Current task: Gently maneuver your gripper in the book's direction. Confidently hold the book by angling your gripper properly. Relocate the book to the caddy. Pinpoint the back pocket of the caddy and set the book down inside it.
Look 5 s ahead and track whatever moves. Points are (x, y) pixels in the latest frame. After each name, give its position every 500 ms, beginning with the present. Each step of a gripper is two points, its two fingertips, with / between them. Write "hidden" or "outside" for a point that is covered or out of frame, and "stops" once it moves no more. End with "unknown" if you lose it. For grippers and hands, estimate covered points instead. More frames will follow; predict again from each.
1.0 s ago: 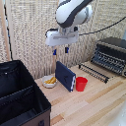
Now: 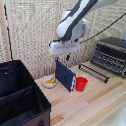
dark blue book: (65, 76) (65, 76) (65, 76) (64, 76) (63, 76) (62, 75) (64, 67) (66, 56) (66, 44) (65, 38) (58, 39)
gripper: (68, 59)/(58, 61) (69, 67)/(61, 68) (70, 71)/(61, 72) (66, 72)/(58, 73) (62, 73)/(59, 73) (62, 71)/(58, 71) (65, 63)/(63, 63) (68, 51)/(65, 52) (69, 39)/(66, 39) (71, 32)/(68, 32) (63, 34)/(61, 34)

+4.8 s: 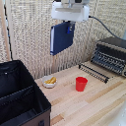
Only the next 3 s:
dark blue book: (63, 38) (51, 42) (40, 46) (29, 50) (19, 54) (11, 52) (3, 56)
gripper: (68, 33)/(65, 32) (57, 37)/(54, 36) (45, 41)/(43, 40) (35, 43)/(33, 42) (26, 47)/(24, 46) (19, 46)/(16, 44) (10, 50)/(7, 49)

